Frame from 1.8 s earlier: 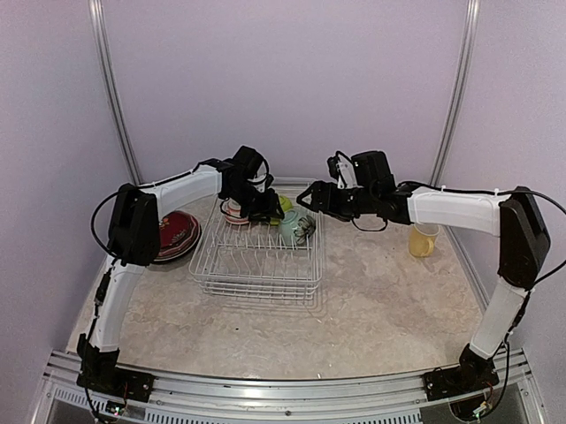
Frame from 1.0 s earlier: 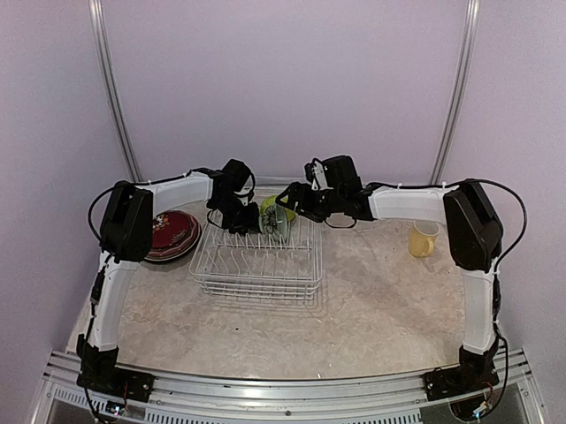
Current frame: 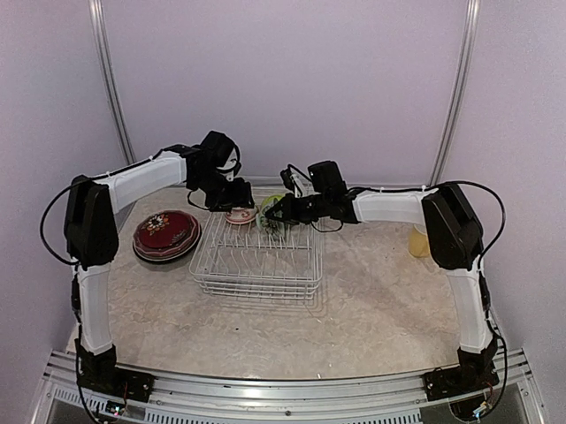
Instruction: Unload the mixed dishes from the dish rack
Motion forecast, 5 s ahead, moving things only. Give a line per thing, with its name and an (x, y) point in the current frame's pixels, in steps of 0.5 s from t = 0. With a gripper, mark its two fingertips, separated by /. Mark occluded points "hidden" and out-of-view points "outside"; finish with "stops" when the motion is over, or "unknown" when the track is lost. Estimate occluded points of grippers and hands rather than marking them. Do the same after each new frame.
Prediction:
pale teal floral bowl: (273, 220) (296, 184) (384, 234) (392, 257) stops
robot's left gripper: (234, 209)/(255, 206) (204, 182)/(234, 177) (197, 183)/(228, 178) (210, 190)/(241, 187) (217, 193)/(248, 192) (233, 192)/(264, 197) (232, 195)/(260, 198) (231, 198)/(259, 202) (232, 200)/(256, 203) (238, 197)/(252, 198) (239, 198)/(253, 200)
robot's right gripper: (266, 214)/(267, 214) (286, 179)/(286, 179) (361, 229)/(362, 229) (374, 261)/(374, 261) (378, 265)/(383, 263) (370, 265)/(387, 256) (362, 246)/(386, 238) (362, 245)/(387, 237) (363, 246)/(387, 239) (363, 248)/(387, 240) (357, 243)/(383, 237)

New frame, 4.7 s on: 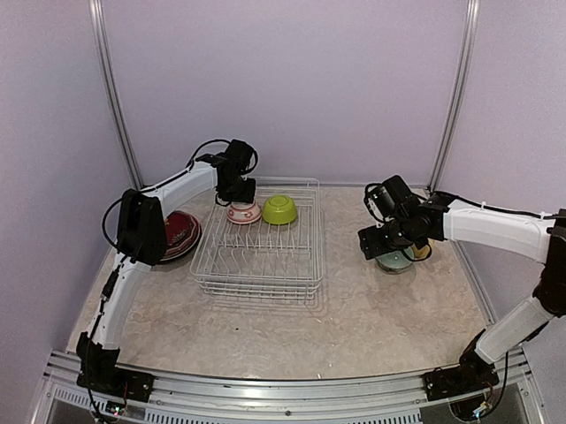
red and white patterned bowl: (243, 209) (247, 206) (253, 199) (266, 194) (278, 201) (281, 201) (284, 205) (288, 209) (302, 203) (363, 218) (385, 240)
robot's left gripper: (239, 197)/(252, 198) (241, 191)/(256, 193) (244, 184)/(259, 183) (254, 178)/(269, 176) (267, 184)/(280, 181) (269, 182)/(280, 180) (269, 188)/(279, 185) (268, 188)/(283, 186) (252, 168)/(274, 167) (246, 178)/(271, 179) (253, 190)/(279, 194)
robot's right gripper: (362, 246)/(387, 239) (355, 238)/(381, 233) (328, 212)/(354, 214) (296, 187)/(309, 198) (294, 187)/(292, 201) (296, 188)/(293, 196) (294, 195)/(294, 197) (297, 199)/(296, 200) (305, 199)/(305, 199) (364, 227)/(364, 227) (384, 252)/(384, 252)

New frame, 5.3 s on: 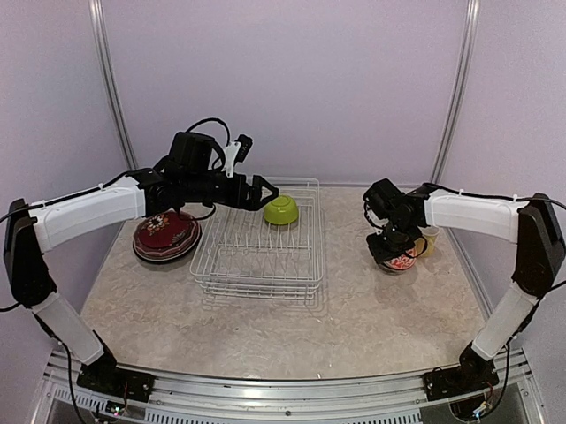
lime green bowl: (281, 209) (281, 209) (281, 209) (281, 209) (281, 209) (282, 209) (286, 208) (284, 208) (284, 192) (288, 186) (291, 179)
robot's left gripper: (252, 188)/(278, 193) (254, 187)/(282, 192) (261, 193)/(291, 194) (256, 210)/(282, 196) (261, 222)/(284, 202) (269, 221)/(285, 200) (273, 212)/(283, 198) (269, 212)/(280, 199) (267, 191)/(280, 179) (271, 182)/(283, 173) (275, 176)/(281, 165)
robot's right gripper: (383, 255)/(383, 255) (378, 254)/(389, 250) (375, 239)/(394, 233) (375, 240)/(396, 235) (373, 240)/(394, 235) (373, 240)/(393, 236) (371, 241)/(391, 237) (369, 242)/(390, 237) (365, 240)/(386, 235) (335, 220)/(361, 218) (316, 175)/(324, 183)

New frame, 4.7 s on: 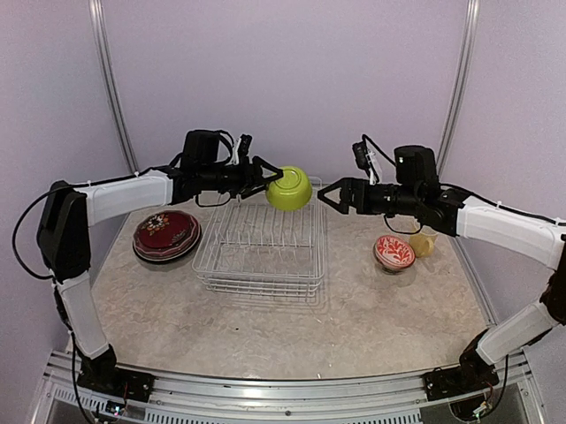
lime green bowl: (289, 188) (292, 174) (299, 173) (305, 176) (324, 186) (373, 219) (401, 237) (405, 244) (401, 246) (397, 248) (396, 248)
robot's left gripper: (272, 183)/(283, 174) (277, 173)/(279, 160) (287, 172)/(285, 159) (288, 178)/(284, 161) (263, 187)/(269, 169) (246, 185)/(263, 176) (247, 186)/(268, 180) (248, 182)/(272, 182) (242, 173)/(269, 176) (219, 153)/(248, 153) (158, 126)/(190, 120)
robot's right gripper: (320, 194)/(341, 197) (313, 171)/(313, 181) (309, 164)/(305, 169) (307, 166)/(306, 167) (315, 176)/(315, 176) (367, 227)/(367, 227) (384, 243)/(384, 243) (386, 245)/(386, 245) (380, 248)/(387, 246) (379, 225)/(401, 222) (417, 166)/(448, 164)

